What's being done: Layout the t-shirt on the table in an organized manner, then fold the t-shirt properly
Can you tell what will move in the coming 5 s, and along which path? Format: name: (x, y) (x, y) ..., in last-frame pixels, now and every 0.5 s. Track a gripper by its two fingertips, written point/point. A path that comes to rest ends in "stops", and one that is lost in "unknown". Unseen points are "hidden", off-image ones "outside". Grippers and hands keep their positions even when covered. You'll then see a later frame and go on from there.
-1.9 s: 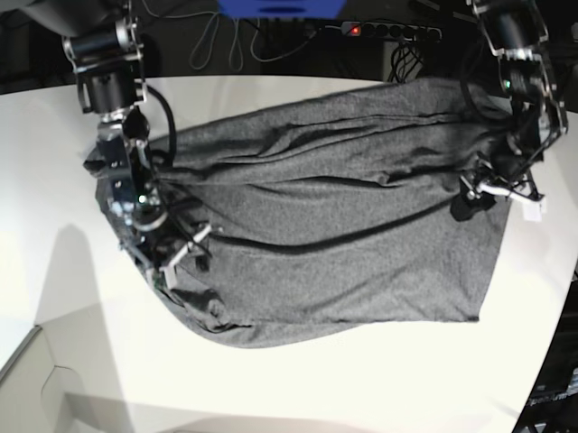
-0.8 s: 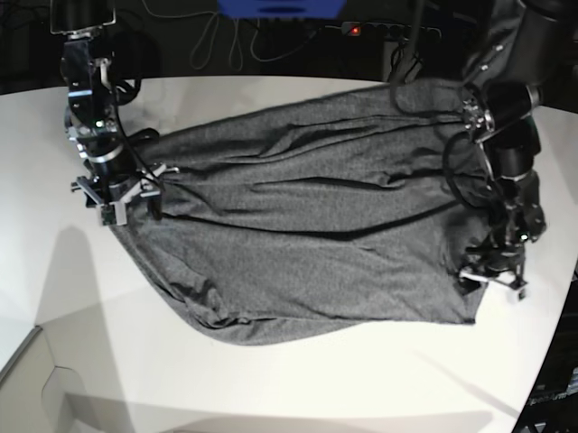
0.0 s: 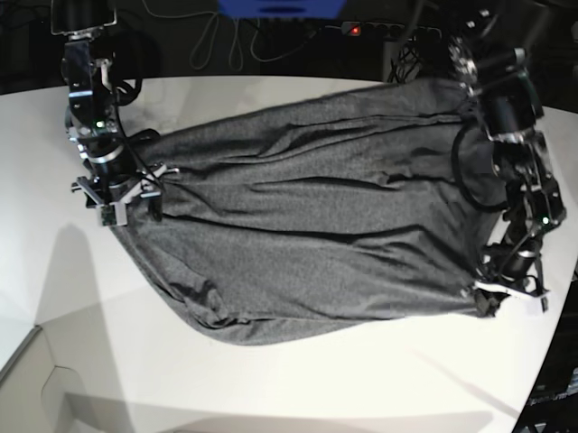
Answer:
robot's left gripper: (479, 311)/(478, 311) (427, 239)/(426, 239) (405, 225)/(393, 220) (460, 268)/(446, 273) (441, 261)/(428, 266) (428, 291)/(427, 291) (428, 413)/(427, 413) outside (488, 384)/(463, 399) (455, 283)/(422, 284) (448, 219)/(425, 225)
robot's right gripper: (158, 218)/(129, 221) (159, 219)/(130, 222) (159, 218)/(130, 221) (161, 218)/(132, 221) (160, 217)/(131, 221) (160, 217)/(131, 220) (159, 211)/(130, 215) (160, 200)/(131, 204) (154, 195)/(126, 198) stops

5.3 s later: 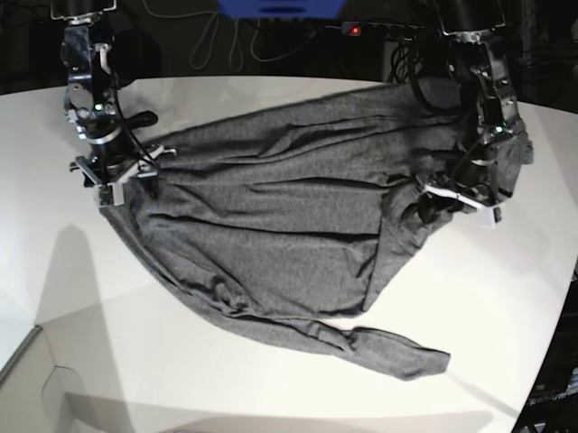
grey long-sleeved t-shirt: (316, 208) (316, 208) (316, 208) (323, 215) (332, 224) stops
robot's left gripper: (445, 214)/(423, 222) (440, 215)/(419, 223) (419, 219)/(411, 222) (448, 307)/(446, 307) (492, 377)/(491, 378) (483, 344)/(477, 348) (520, 329)/(508, 340) (486, 243)/(474, 253) (497, 237)/(485, 247) (508, 259)/(495, 269) (505, 250)/(492, 259)
robot's right gripper: (155, 197)/(126, 199) (155, 196)/(126, 199) (154, 196)/(126, 199) (154, 196)/(126, 199) (154, 195)/(125, 198) (154, 199)/(125, 202) (144, 242)/(114, 244) (173, 275)/(164, 277) (166, 292)/(165, 292) (121, 317)/(120, 317) (182, 291)/(181, 291)

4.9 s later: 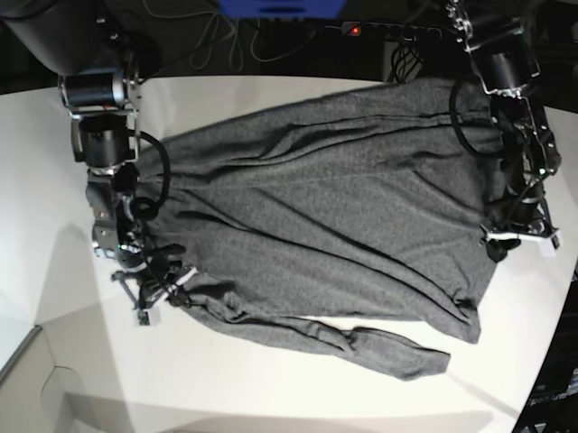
grey long-sleeved t-shirt: (331, 222) (324, 224) (316, 226) (313, 227) (312, 227) (318, 227) (335, 225) stops
robot's left gripper: (506, 251)/(493, 261) (504, 245)/(491, 255) (501, 245)/(489, 255) (413, 327)/(397, 331) (428, 305)/(412, 309) (466, 280)/(451, 285) (499, 264)/(485, 271) (470, 273)/(454, 278) (510, 266)/(496, 275) (495, 275)/(480, 282) (488, 224)/(473, 230)
robot's right gripper: (182, 300)/(181, 300) (131, 294)/(130, 294) (118, 300)/(117, 300) (102, 307)/(101, 307) (115, 260)/(114, 260) (115, 257)/(114, 257) (117, 238)/(116, 238) (119, 235)/(118, 235) (121, 224)/(120, 224) (89, 226)/(89, 226) (133, 270)/(132, 270)

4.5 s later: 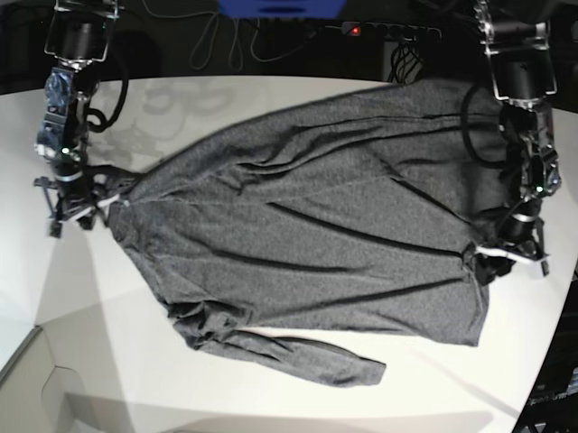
grey long-sleeved t-shirt: (336, 225) (335, 225) (334, 225) (330, 226) (322, 228) (314, 230) (312, 230) (311, 229) (309, 228) (296, 222) (291, 219)
robot's left gripper: (495, 275)/(480, 282) (488, 224)/(473, 230) (513, 200)/(499, 207) (512, 202)/(498, 210) (509, 205)/(495, 212) (523, 196)/(508, 203) (491, 143)/(475, 147) (504, 171)/(487, 175) (478, 218)/(463, 225) (480, 220)/(466, 228) (482, 229)/(468, 237)
robot's right gripper: (89, 226)/(89, 226) (133, 270)/(132, 270) (166, 292)/(166, 292) (114, 288)/(113, 288) (106, 313)/(105, 313) (123, 251)/(122, 251) (129, 177)/(128, 177) (167, 171)/(166, 171) (201, 151)/(200, 151) (174, 102)/(174, 102) (172, 65)/(171, 66)

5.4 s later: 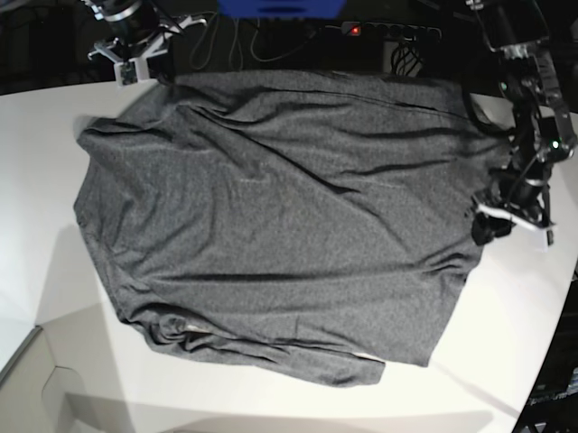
robot's left gripper: (492, 236)/(476, 241) (485, 208)/(469, 213) (476, 208)/(462, 215) (460, 243)/(444, 248) (413, 290)/(404, 293) (416, 299)/(416, 299) (440, 301)/(440, 301) (436, 346)/(436, 346) (494, 265)/(488, 266) (541, 160)/(525, 168) (523, 149)/(510, 159)
robot's right gripper: (173, 78)/(172, 78) (155, 172)/(154, 172) (103, 209)/(103, 209) (88, 236)/(87, 236) (86, 218)/(85, 218) (91, 191)/(90, 191) (88, 176)/(87, 176) (72, 184)/(71, 184) (94, 162)/(93, 162) stops

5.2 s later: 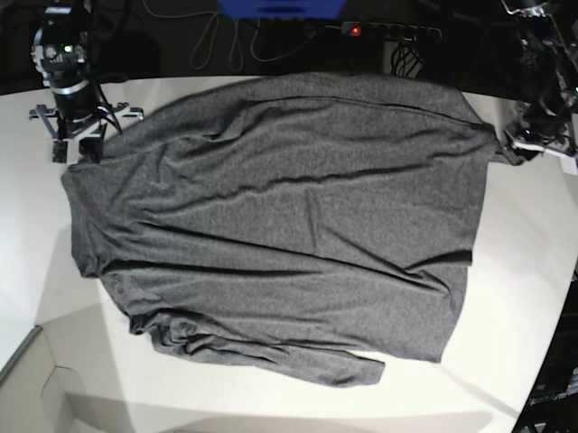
robot's left gripper: (523, 152)/(510, 162) (501, 160)/(493, 165) (503, 169)/(502, 170) (526, 145)/(525, 145) (526, 135)/(525, 135) (515, 137)/(514, 138) (514, 135)/(514, 136) (512, 141)/(511, 141) (503, 143)/(503, 144) (521, 156)/(506, 167) (453, 190)/(452, 190)
robot's right gripper: (98, 158)/(97, 158) (98, 159)/(97, 158) (97, 159)/(96, 159) (97, 160)/(96, 160) (98, 161)/(97, 161) (154, 140)/(153, 140) (145, 165)/(144, 165) (131, 191)/(130, 191) (128, 185)/(127, 185) (131, 180)/(130, 180) (119, 181)/(118, 181)

